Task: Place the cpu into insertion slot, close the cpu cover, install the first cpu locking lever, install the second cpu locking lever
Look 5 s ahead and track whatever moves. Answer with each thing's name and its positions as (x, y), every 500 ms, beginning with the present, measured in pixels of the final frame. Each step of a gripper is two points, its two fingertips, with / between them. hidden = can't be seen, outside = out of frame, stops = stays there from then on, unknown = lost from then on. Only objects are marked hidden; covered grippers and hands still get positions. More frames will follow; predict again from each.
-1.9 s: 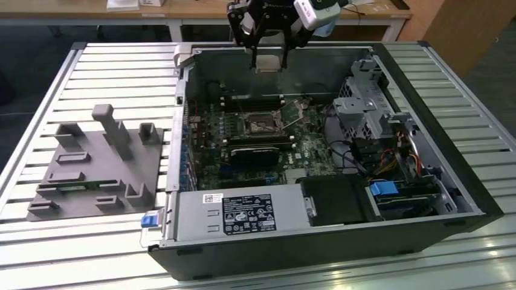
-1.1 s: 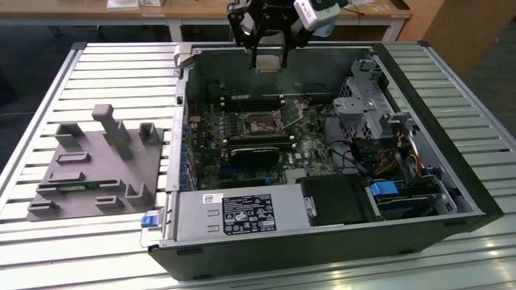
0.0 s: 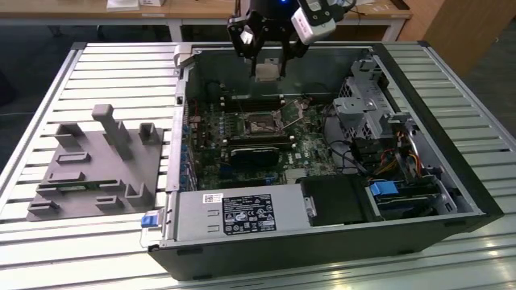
silver CPU chip: (267, 72) (268, 77) (268, 81) (268, 84) (268, 87) (268, 90) (268, 93) (268, 96) (268, 98) stops
gripper: (278, 81)/(255, 81) (277, 85)/(255, 85) (277, 88)/(255, 88) (278, 91)/(256, 92) (278, 94)/(257, 94) (278, 97)/(257, 97) (277, 99)/(256, 100) (277, 101)/(257, 101) (277, 104)/(257, 104) stops

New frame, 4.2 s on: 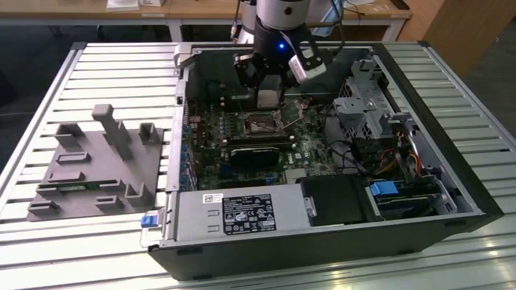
gripper: (277, 104)/(257, 105) (277, 106)/(257, 105) (278, 107)/(258, 105) (279, 108)/(259, 105) (279, 109)/(260, 105) (280, 110)/(260, 104) (280, 111)/(261, 104) (280, 112)/(262, 104) stops

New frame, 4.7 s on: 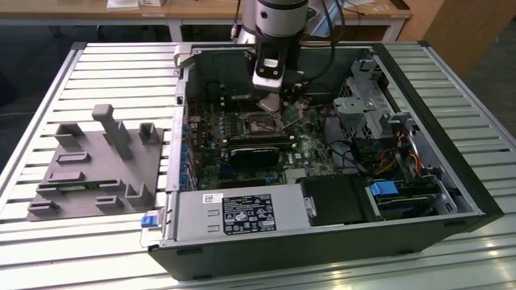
gripper: (281, 114)/(265, 104) (280, 115)/(266, 104) (280, 116)/(267, 104) (280, 117)/(269, 104) (280, 118)/(270, 105) (279, 119)/(271, 105) (279, 120)/(272, 106) (278, 122)/(273, 107) stops

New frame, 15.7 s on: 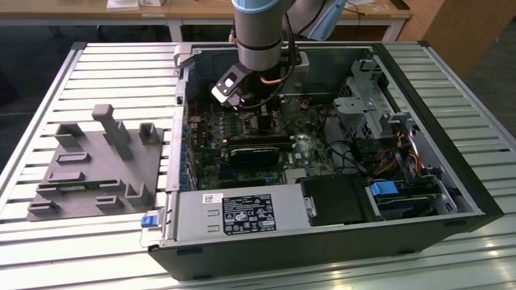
gripper: (263, 134)/(261, 120) (263, 135)/(261, 119) (263, 134)/(261, 117) (263, 131)/(261, 115) (264, 128)/(261, 112) (264, 128)/(261, 112) (263, 127)/(262, 114) (263, 124)/(262, 117) stops

